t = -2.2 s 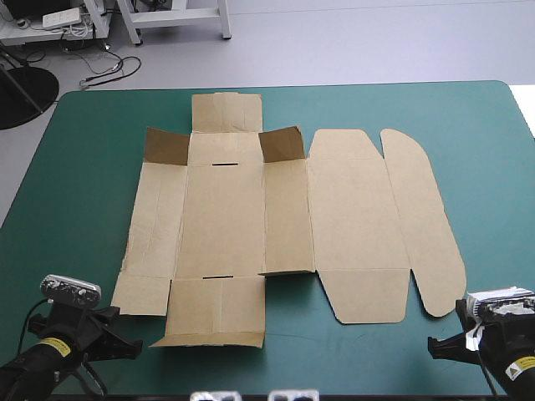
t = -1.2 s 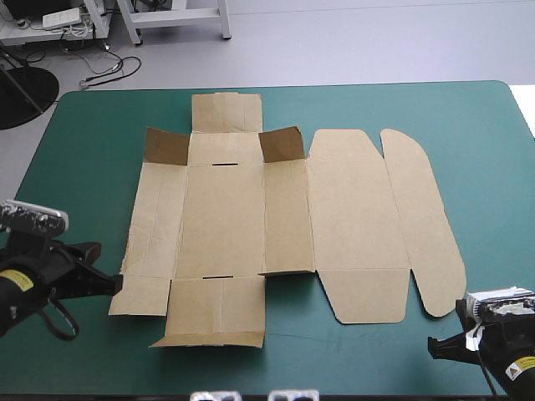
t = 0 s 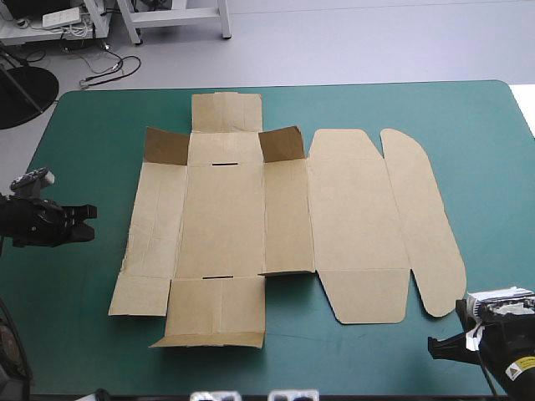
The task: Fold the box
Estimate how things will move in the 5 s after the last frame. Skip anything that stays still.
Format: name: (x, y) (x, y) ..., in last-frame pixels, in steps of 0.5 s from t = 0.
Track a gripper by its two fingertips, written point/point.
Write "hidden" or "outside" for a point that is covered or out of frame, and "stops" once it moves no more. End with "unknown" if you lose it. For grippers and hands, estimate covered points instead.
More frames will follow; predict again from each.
brown cardboard box: (285, 222) (285, 222) (285, 222) (285, 222) (285, 223) (285, 224) (299, 225) (314, 240) (308, 269) (315, 272) (320, 275)
left gripper: (94, 232)/(87, 238) (116, 233)/(97, 242) (137, 233)/(108, 246) (153, 235)/(130, 247) (164, 239)/(150, 247) (163, 235)/(159, 237) (176, 191)/(172, 192) (210, 166)/(207, 164) (259, 165)/(259, 160) (266, 169)/(266, 164) (270, 176)/(270, 171)
right gripper: (456, 303)/(461, 300) (456, 303)/(461, 300) (457, 303)/(462, 300) (458, 303)/(463, 300) (459, 303)/(464, 300) (460, 303)/(465, 300) (460, 303)/(465, 300) (460, 303)/(465, 300) (462, 300)/(467, 296) (472, 285)/(477, 281) (472, 209)/(476, 204)

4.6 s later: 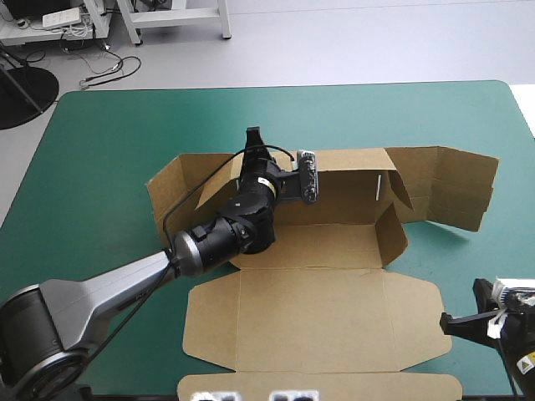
right gripper: (474, 283)/(479, 279) (472, 195)/(476, 191) (445, 139)/(448, 135) (422, 151)/(423, 147) (429, 157)/(429, 152) (423, 143)/(423, 138) (428, 157)/(428, 152) (415, 178)/(415, 173) (401, 204)/(401, 199) (396, 219)/(399, 217) (393, 228)/(401, 231)

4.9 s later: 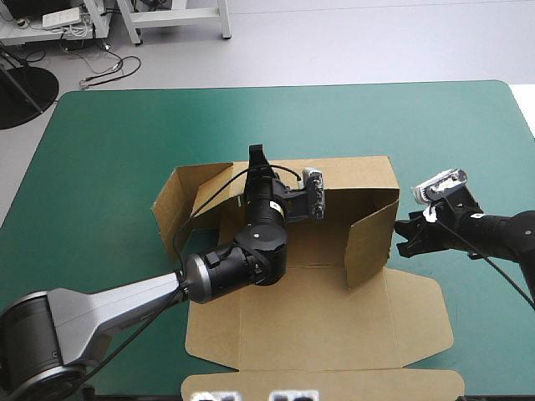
brown cardboard box: (308, 278) (308, 278) (308, 277) (308, 276) (308, 276) (309, 276) (307, 275) (299, 274) (294, 272) (301, 273) (300, 273)
left gripper: (270, 180)/(270, 175) (270, 180)/(270, 175) (271, 180)/(271, 175) (272, 180)/(272, 175) (282, 183)/(283, 170) (294, 187)/(296, 164) (257, 160)/(266, 139) (118, 89)/(138, 96) (94, 147)/(100, 158) (90, 178)/(92, 185) (91, 174)/(92, 179)
right gripper: (395, 226)/(400, 230) (385, 238)/(403, 237) (378, 223)/(399, 227) (384, 213)/(394, 217) (386, 212)/(394, 215) (387, 212)/(395, 215) (386, 211)/(393, 214) (378, 208)/(386, 210) (371, 201)/(378, 202) (364, 191)/(374, 191) (364, 175)/(381, 175)

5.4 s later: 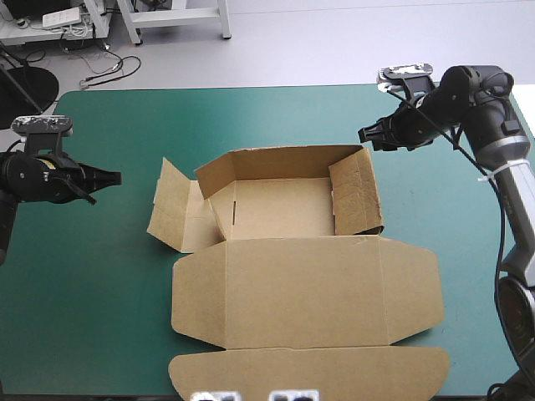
brown cardboard box: (300, 273) (300, 273) (299, 269) (301, 249) (281, 204) (290, 195) (303, 193) (304, 192) (298, 194) (291, 198) (286, 204)
left gripper: (91, 174)/(92, 178) (91, 173)/(92, 177) (90, 171)/(91, 176) (82, 165)/(81, 170) (113, 142)/(113, 147) (144, 130)/(144, 135) (176, 119)/(176, 124) (200, 121)/(200, 126) (210, 125)/(210, 131) (214, 128)/(214, 135) (209, 142)/(205, 147)
right gripper: (374, 149)/(394, 150) (361, 185)/(385, 183) (363, 194)/(372, 192) (364, 162)/(372, 161) (385, 119)/(391, 122) (390, 111)/(396, 114) (391, 109)/(398, 113) (385, 107)/(391, 111) (374, 108)/(381, 111) (364, 110)/(371, 113) (353, 115)/(360, 117)

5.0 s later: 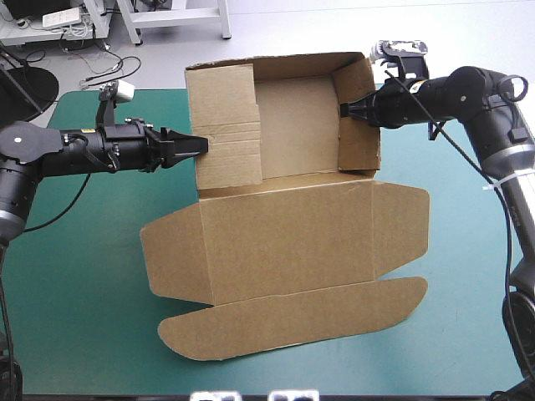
brown cardboard box: (286, 205) (276, 229) (266, 253) (269, 269) (275, 283) (278, 284) (284, 285) (285, 285) (285, 285) (293, 284) (370, 262)
left gripper: (208, 144)/(204, 149) (202, 157)/(196, 161) (197, 171)/(189, 174) (207, 186)/(199, 187) (222, 201)/(212, 200) (229, 208)/(205, 199) (231, 182)/(208, 175) (172, 107)/(170, 108) (122, 95)/(128, 99) (108, 182)/(114, 186) (90, 267)/(96, 271)
right gripper: (352, 115)/(359, 118) (346, 141)/(354, 142) (340, 166)/(348, 166) (342, 188)/(350, 187) (346, 209)/(354, 207) (341, 200)/(365, 196) (342, 169)/(369, 167) (349, 171)/(377, 170) (343, 192)/(371, 190) (351, 198)/(364, 196) (451, 180)/(457, 180)

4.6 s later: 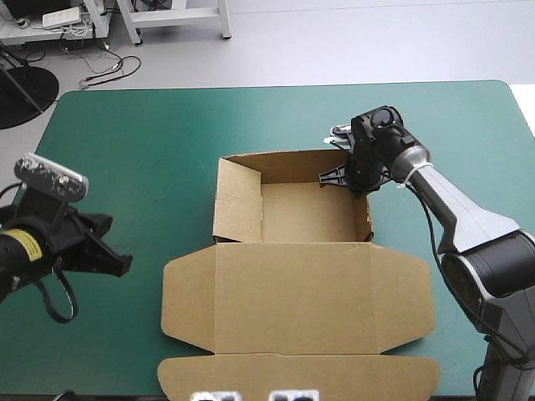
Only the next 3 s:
brown cardboard box: (297, 283) (400, 253) (426, 254) (446, 255) stops
left gripper: (107, 216)/(112, 220) (83, 290)/(89, 293) (84, 304)/(90, 307) (87, 315)/(93, 318) (105, 315)/(111, 318) (120, 313)/(126, 317) (126, 309)/(132, 312)
right gripper: (355, 198)/(362, 196) (491, 173)/(498, 173) (514, 179)/(519, 183) (530, 186)/(533, 192) (512, 190)/(524, 196) (490, 215)/(507, 217) (465, 269)/(481, 261)

